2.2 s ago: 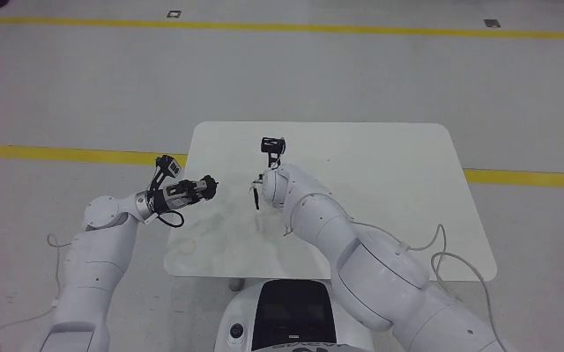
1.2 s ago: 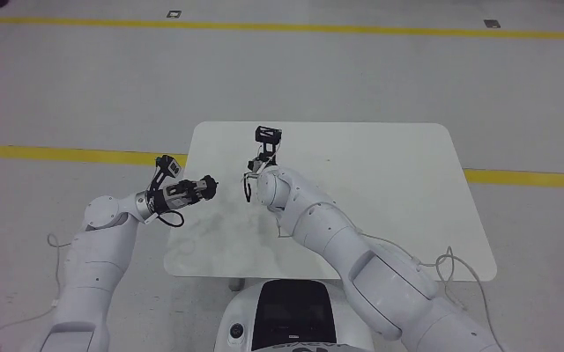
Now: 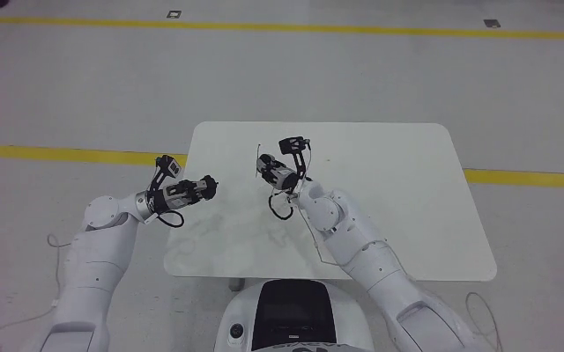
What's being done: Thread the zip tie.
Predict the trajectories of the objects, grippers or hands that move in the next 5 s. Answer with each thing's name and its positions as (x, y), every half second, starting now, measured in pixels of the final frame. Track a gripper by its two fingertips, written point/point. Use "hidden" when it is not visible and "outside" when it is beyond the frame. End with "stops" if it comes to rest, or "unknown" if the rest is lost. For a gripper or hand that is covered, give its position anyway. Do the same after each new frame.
black zip tie: (257, 160) (256, 158) (246, 160) (246, 160) (246, 160) (246, 160) (246, 160) (246, 160) (248, 165) (244, 168) (244, 168)
black zip tie head: (216, 183) (216, 183) (216, 183) (216, 183) (216, 183) (217, 183) (225, 183) (232, 184) (234, 184) stops
robot's left gripper: (216, 183)/(215, 183) (216, 183)/(215, 183) (216, 183)/(215, 183) (216, 183)/(215, 183) (216, 183)/(215, 183) (218, 183)/(218, 183) (230, 184)/(230, 184) (233, 184)/(233, 184) stops
robot's right gripper: (257, 160)/(257, 160) (257, 158)/(257, 158) (245, 160)/(245, 160) (245, 160)/(245, 160) (245, 160)/(245, 160) (245, 160)/(245, 160) (245, 160)/(245, 160) (245, 160)/(245, 160) (249, 165)/(250, 165) (244, 167)/(244, 167) (244, 167)/(244, 167)

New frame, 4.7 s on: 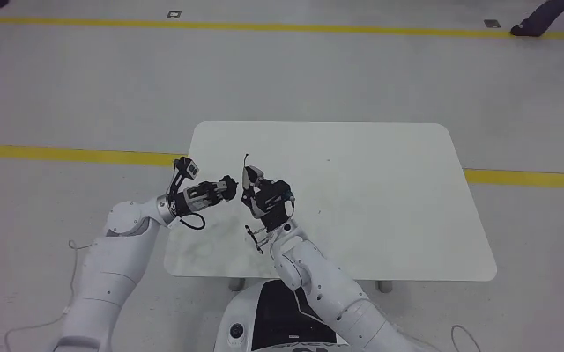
black zip tie: (244, 168) (244, 168) (239, 170) (238, 170) (237, 171) (234, 172) stops
robot's right gripper: (244, 167)/(244, 167) (244, 167)/(244, 167) (239, 169)/(239, 169) (238, 169)/(238, 169) (238, 170)/(238, 170) (235, 172)/(235, 171) stops

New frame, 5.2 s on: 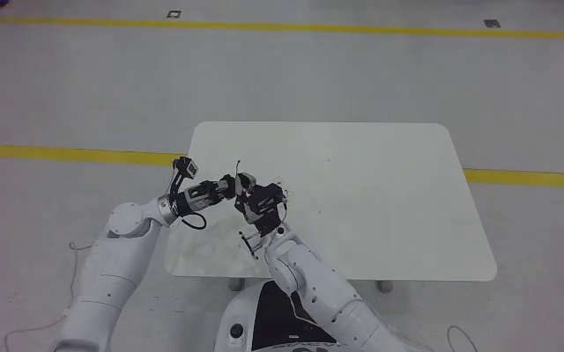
black zip tie: (236, 174) (237, 174) (234, 181) (234, 182) (235, 181) (236, 180) (237, 180) (236, 179) (232, 177) (225, 173) (221, 171)
black zip tie head: hidden hidden (237, 182) (237, 182) hidden hidden hidden (235, 181) (233, 179) (226, 178) (223, 178)
robot's left gripper: (236, 182)/(236, 182) (236, 182)/(236, 182) (236, 182)/(236, 182) (236, 182)/(236, 182) (236, 182)/(236, 182) (236, 182)/(236, 182) (236, 182)/(236, 182) (236, 182)/(236, 182) (236, 182)/(236, 182) (220, 176)/(219, 176) (219, 176)/(219, 175)
robot's right gripper: (236, 174)/(237, 174) (237, 175)/(237, 174) (231, 177)/(245, 171) (221, 180)/(251, 166) (229, 173)/(241, 167) (236, 170)/(236, 170) (237, 172)/(237, 171) (229, 175)/(247, 167) (218, 196)/(267, 169) (225, 198)/(271, 164) (227, 199)/(266, 162)

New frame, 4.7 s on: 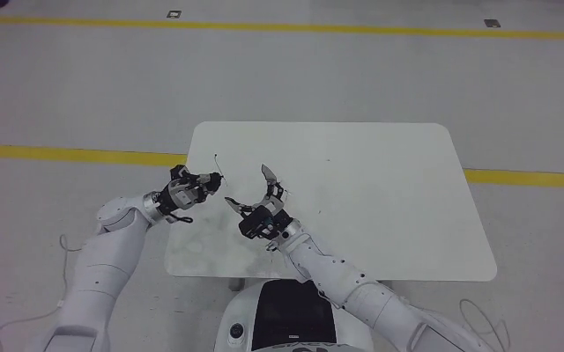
black zip tie: (220, 171) (221, 172) (222, 172) (222, 172) (222, 172) (222, 173) (223, 173) (224, 175) (227, 178) (229, 179) (232, 180)
robot's right gripper: (224, 200)/(267, 163) (229, 198)/(263, 159) (225, 200)/(260, 160) (224, 191)/(243, 169) (225, 184)/(232, 175) (222, 190)/(231, 177) (224, 187)/(229, 179) (230, 182)/(230, 181) (233, 181)/(234, 180) (238, 180)/(238, 180) (241, 180)/(241, 180)

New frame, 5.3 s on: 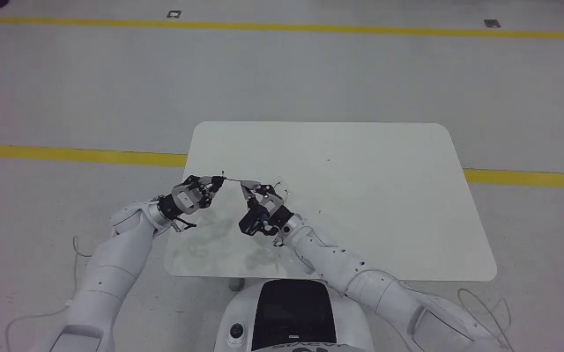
black zip tie: (233, 180) (234, 180) (235, 180) (236, 180) (240, 179) (240, 183) (238, 188) (234, 187) (225, 179) (221, 172) (221, 172)
black zip tie head: (225, 179) (225, 179) (225, 179) (225, 179) (225, 179) (225, 179) (225, 179) (220, 178) (210, 172) (205, 166) (204, 166)
robot's left gripper: (224, 179)/(223, 178) (224, 179)/(223, 178) (224, 179)/(223, 178) (224, 179)/(223, 178) (224, 179)/(223, 178) (224, 179)/(223, 178) (224, 179)/(223, 178) (222, 180)/(222, 179) (212, 177)/(212, 176) (203, 167)/(202, 166) (202, 168)/(201, 167)
robot's right gripper: (241, 180)/(242, 180) (242, 180)/(242, 180) (242, 180)/(243, 180) (243, 181)/(243, 180) (246, 179)/(247, 178) (251, 177)/(251, 177) (267, 172)/(268, 171) (257, 188)/(294, 158) (265, 188)/(300, 158) (281, 177)/(316, 157) (286, 175)/(320, 158)

